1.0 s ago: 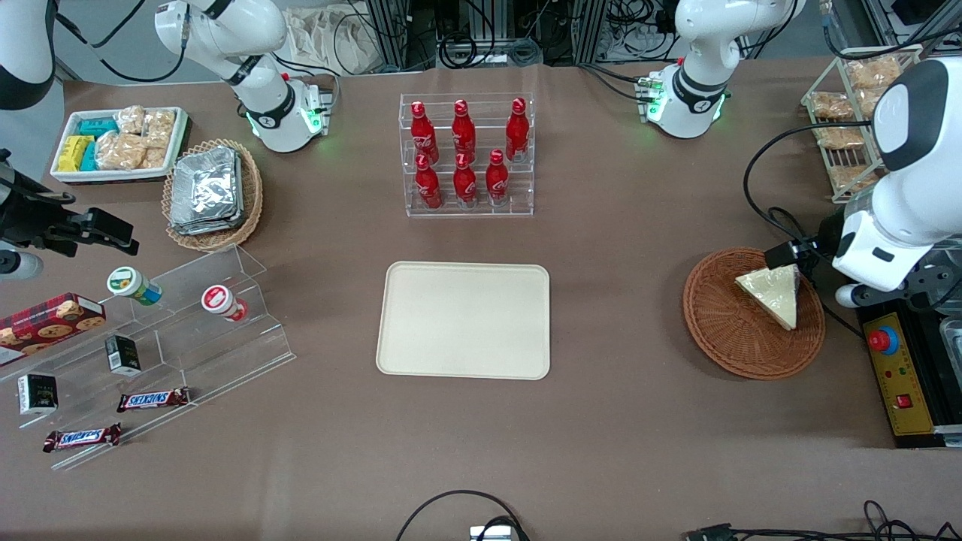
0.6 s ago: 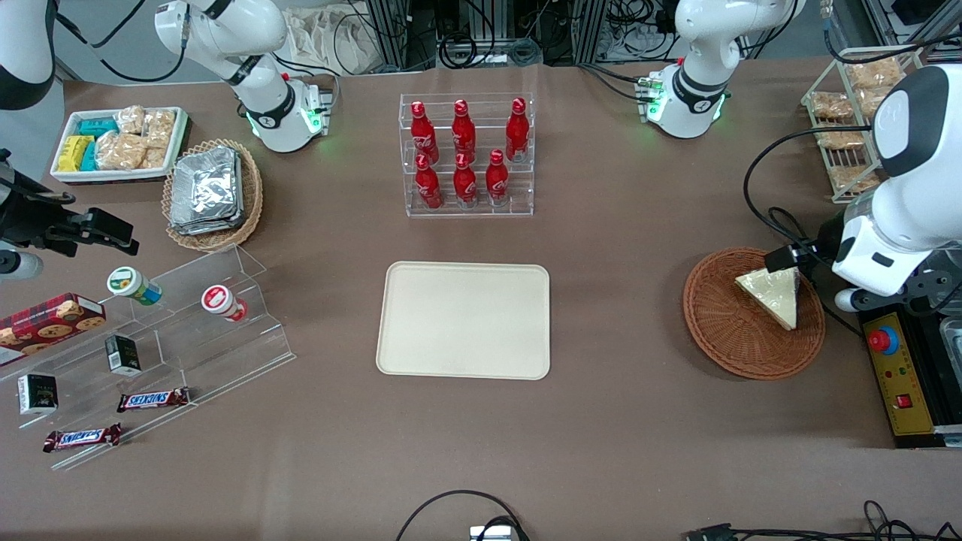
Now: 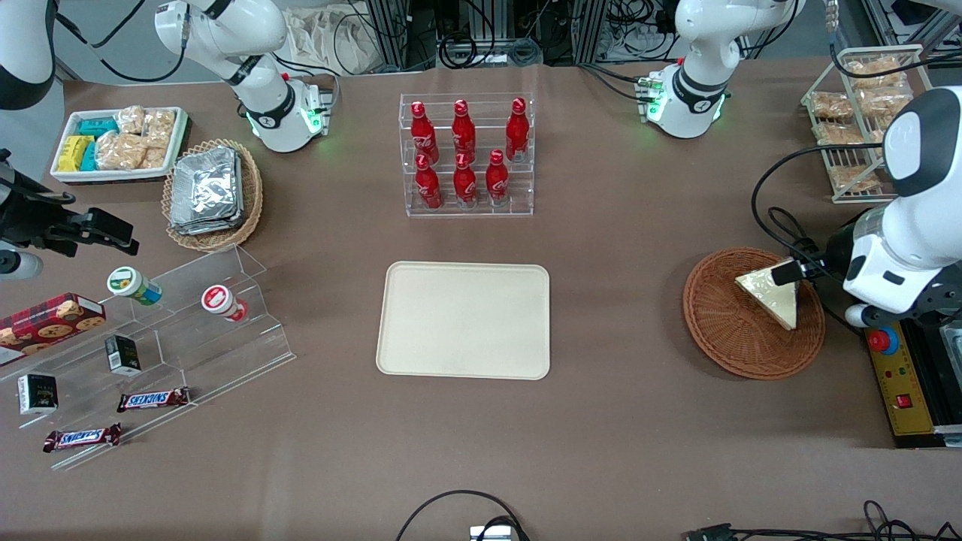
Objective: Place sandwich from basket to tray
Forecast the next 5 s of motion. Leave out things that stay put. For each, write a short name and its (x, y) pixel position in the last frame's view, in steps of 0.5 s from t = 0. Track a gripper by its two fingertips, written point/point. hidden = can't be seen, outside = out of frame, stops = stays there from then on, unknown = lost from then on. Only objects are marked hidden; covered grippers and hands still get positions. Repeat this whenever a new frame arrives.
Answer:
triangular sandwich: (773, 293) (773, 293) (773, 293) (773, 293) (773, 293) (773, 293) (772, 293) (771, 292) (765, 297) (746, 307) (728, 316)
gripper: (777, 278)/(828, 263) (784, 284)/(834, 267) (779, 291)/(824, 268) (796, 306)/(825, 275) (783, 296)/(804, 263) (790, 285)/(809, 253) (780, 285)/(799, 253) (775, 285)/(788, 263) (770, 283)/(774, 277) (783, 282)/(786, 279) (761, 300)/(764, 298)

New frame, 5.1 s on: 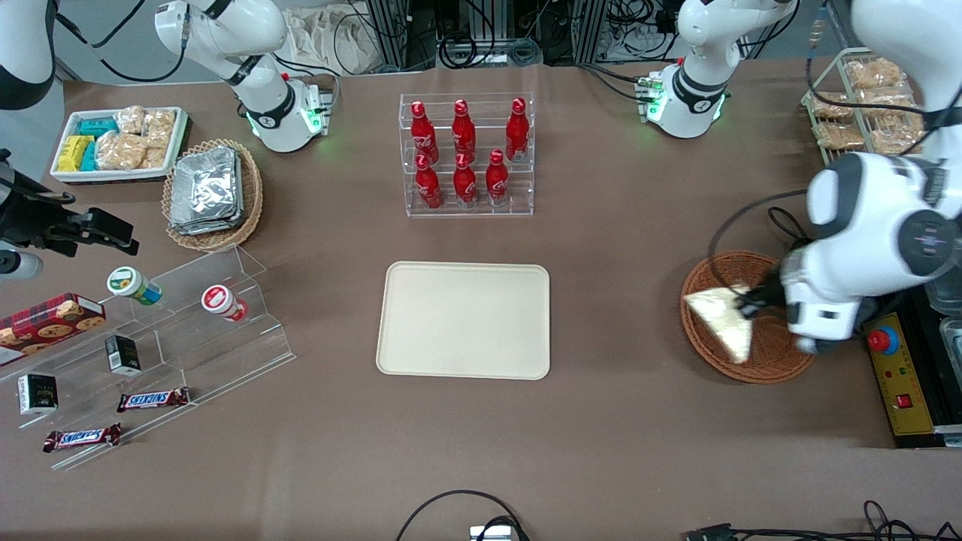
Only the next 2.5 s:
triangular sandwich: (723, 319) (581, 308) (527, 317) (523, 325) stops
gripper: (733, 303)/(737, 301) (596, 295)/(600, 294) (536, 308)/(540, 307) (534, 317)/(538, 317) (524, 325)/(555, 321) (549, 321)/(593, 312)

